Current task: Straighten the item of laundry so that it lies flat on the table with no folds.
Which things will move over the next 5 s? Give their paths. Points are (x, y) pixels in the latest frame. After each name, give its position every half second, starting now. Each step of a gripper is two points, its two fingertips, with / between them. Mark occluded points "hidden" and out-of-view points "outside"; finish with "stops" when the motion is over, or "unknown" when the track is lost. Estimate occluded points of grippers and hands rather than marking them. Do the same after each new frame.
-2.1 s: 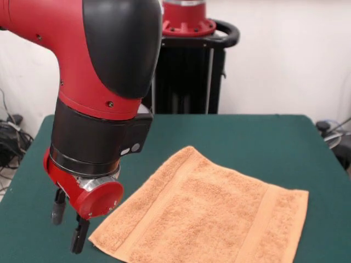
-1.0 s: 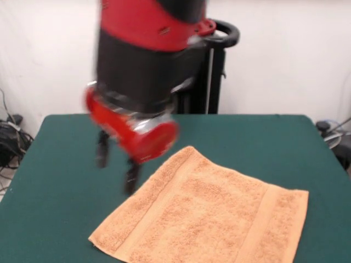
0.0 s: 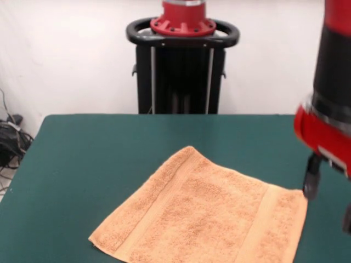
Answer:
gripper: (344, 221)/(313, 197) outside/(323, 255) outside outside outside outside (327, 125)/(301, 105) (293, 127)/(272, 109) (262, 138)/(245, 121) (261, 154)/(244, 137) (276, 167)/(257, 150)

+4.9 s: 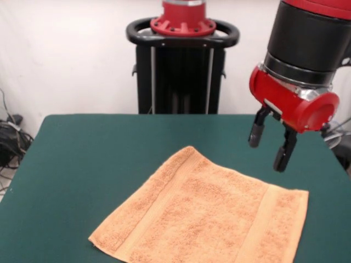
gripper: (274, 165)/(255, 148) (287, 181)/(268, 164) (284, 192)/(266, 175) (281, 206)/(262, 189) (294, 216)/(274, 200) (303, 218)/(284, 202) (303, 216)/(284, 199) (302, 198)/(285, 182) (305, 193)/(291, 178) (306, 197)/(292, 183) (328, 236)/(309, 220)

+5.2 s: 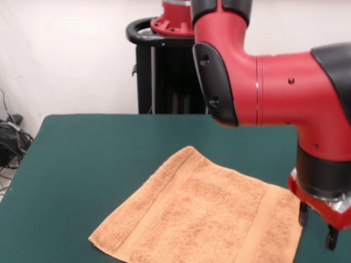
gripper: (330, 243)/(310, 227) outside/(304, 252) outside outside outside/(282, 260) (323, 261)/(298, 242) (322, 246)/(296, 228) (309, 224)/(285, 208) (298, 202)/(277, 187) (289, 200)/(269, 185) (287, 200)/(272, 185)

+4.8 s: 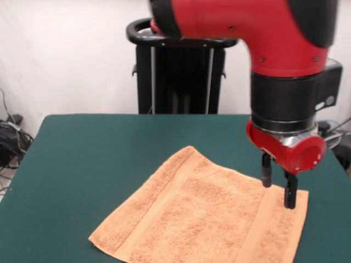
gripper: (287, 202)/(271, 187) (296, 187)/(283, 172) (323, 190)/(307, 176) outside/(332, 205) (348, 225)/(329, 210) (342, 220)/(323, 206) (333, 205)/(333, 205) (333, 203)/(333, 203) (278, 183)/(278, 183) (233, 178)/(233, 178) (251, 215)/(251, 215)

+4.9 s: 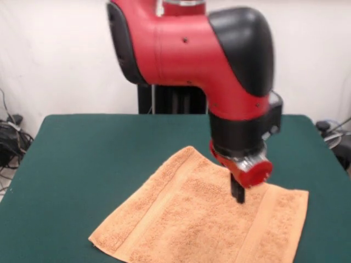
gripper: (242, 202)/(242, 202) (270, 249)/(270, 249) (249, 234)/(249, 234) (222, 229)/(222, 229) (310, 172)/(310, 172) outside outside (305, 101)/(305, 101) (246, 104)/(246, 104) (231, 124)/(231, 124) (225, 165)/(225, 165)

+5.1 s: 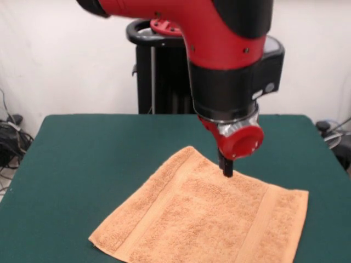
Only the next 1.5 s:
gripper: (226, 172)/(226, 172) (237, 187)/(237, 187) (268, 199)/(268, 199) (276, 202)/(276, 202)

